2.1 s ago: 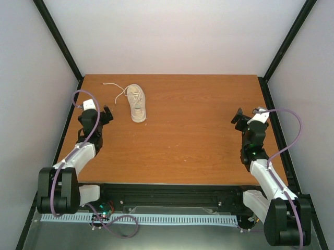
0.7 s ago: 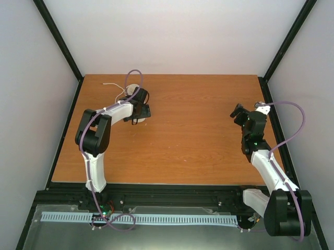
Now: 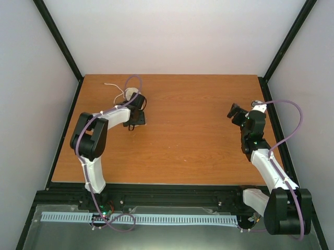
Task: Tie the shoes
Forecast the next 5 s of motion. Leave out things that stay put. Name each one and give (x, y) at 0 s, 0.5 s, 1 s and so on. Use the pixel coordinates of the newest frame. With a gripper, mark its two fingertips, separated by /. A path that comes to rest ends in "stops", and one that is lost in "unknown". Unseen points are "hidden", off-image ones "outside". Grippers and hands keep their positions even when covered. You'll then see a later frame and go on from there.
beige lace-up sneaker: (136, 106) (152, 131) (163, 148) stops
robot's left gripper: (129, 122)/(140, 120) (145, 151)/(157, 150) (141, 154)/(159, 155) (140, 137)/(158, 140) (146, 141)/(162, 141) (143, 146)/(159, 143) (134, 142)/(151, 140) (128, 132)/(146, 130) (120, 131)/(139, 128) (115, 132)/(135, 128) (116, 133)/(135, 130)
robot's right gripper: (234, 104)/(251, 112) (226, 105)/(243, 110) (220, 103)/(236, 108) (204, 113)/(220, 115) (168, 132)/(179, 130) (161, 132)/(167, 130) (173, 135)/(173, 135) (183, 143)/(200, 143) (157, 124)/(167, 119) (155, 130)/(163, 124) (153, 134)/(160, 127)

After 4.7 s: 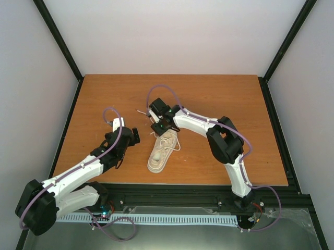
beige lace-up sneaker: (162, 149) (162, 149) (163, 148) (163, 148) (163, 148) (163, 148) (163, 148) (163, 148) (164, 149) (168, 151) (169, 152)
robot's left gripper: (115, 132)/(134, 128) (116, 133)/(135, 130) (115, 133)/(135, 130) (116, 133)/(135, 129) (113, 131)/(132, 127) (113, 132)/(132, 128) (113, 132)/(133, 128) (129, 133)/(147, 133) (151, 145)/(161, 146) (160, 151)/(166, 151) (155, 129)/(169, 133)
robot's right gripper: (155, 131)/(162, 125) (157, 132)/(161, 128) (168, 123)/(168, 123) (203, 132)/(215, 133) (163, 110)/(179, 107) (143, 115)/(156, 110) (146, 117)/(152, 115) (154, 118)/(154, 118) (172, 115)/(172, 115) (176, 113)/(176, 113) (177, 115)/(177, 115)

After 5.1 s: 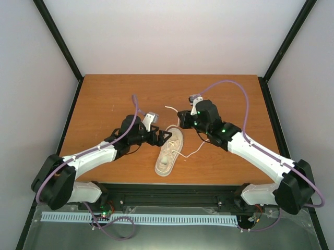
robot's left gripper: (159, 128)/(172, 134) (170, 124)/(180, 133) (180, 126)/(180, 126) (174, 130)/(174, 130) (169, 135)/(169, 135) (169, 135)/(169, 135) (175, 137)/(176, 137) (181, 136)/(181, 136) (182, 133)/(183, 133) (183, 133)/(185, 134) (182, 135)/(182, 135)
robot's right gripper: (179, 113)/(179, 113) (178, 113)/(178, 113) (180, 111)/(180, 111) (191, 114)/(206, 118) (202, 139)/(217, 144) (201, 143)/(207, 144) (203, 129)/(203, 129) (194, 107)/(194, 107) (192, 105)/(192, 105) (189, 104)/(189, 104) (181, 104)/(182, 104)

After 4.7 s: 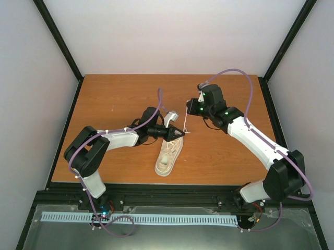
robot's left gripper: (184, 134)/(184, 134) (180, 135)/(180, 135) (178, 136)/(178, 136) (177, 137)/(178, 137) (177, 136)/(177, 136) (176, 134)/(176, 134) (177, 133)/(177, 133) (167, 127)/(174, 129) (162, 137)/(166, 139) (168, 139)/(171, 143) (169, 142)/(172, 145)
robot's right gripper: (187, 104)/(187, 104) (173, 108)/(186, 110) (175, 121)/(183, 117) (168, 131)/(174, 126) (167, 141)/(172, 137) (166, 142)/(170, 138) (166, 141)/(170, 139) (171, 140)/(171, 140) stops

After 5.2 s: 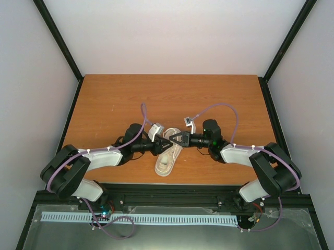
robot's left gripper: (170, 142)/(173, 145) (173, 143)/(173, 143) (167, 138)/(167, 138) (167, 143)/(168, 144) (170, 142)/(173, 144) (169, 140)/(171, 142) (170, 139)/(173, 142) (172, 140)/(176, 144) (175, 140)/(177, 141) (168, 135)/(168, 135) (156, 131)/(156, 131)
robot's right gripper: (170, 138)/(170, 138) (170, 138)/(170, 138) (170, 138)/(171, 138) (172, 138)/(172, 138) (171, 137)/(171, 137) (171, 137)/(171, 137) (171, 137)/(171, 137) (171, 137)/(171, 137) (172, 136)/(172, 136) (173, 136)/(176, 137) (175, 142)/(184, 142)

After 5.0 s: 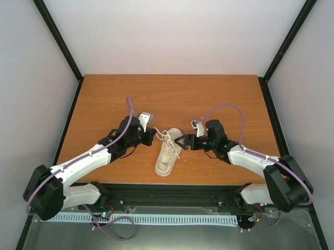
robot's left gripper: (156, 131)/(156, 131) (153, 133)/(153, 133) (153, 133)/(153, 133) (126, 142)/(126, 142) (124, 143)/(124, 143) (124, 146)/(135, 142) (141, 143)/(150, 145) (154, 145)/(160, 149) (158, 145)/(162, 150) (160, 147)/(164, 151) (163, 149)/(163, 150)
robot's right gripper: (175, 141)/(184, 141) (173, 151)/(179, 149) (174, 145)/(174, 145) (210, 147)/(210, 147) (220, 153)/(220, 153) (216, 149)/(216, 149) (214, 145)/(214, 145) (211, 144)/(211, 144) (210, 144)/(210, 144) stops

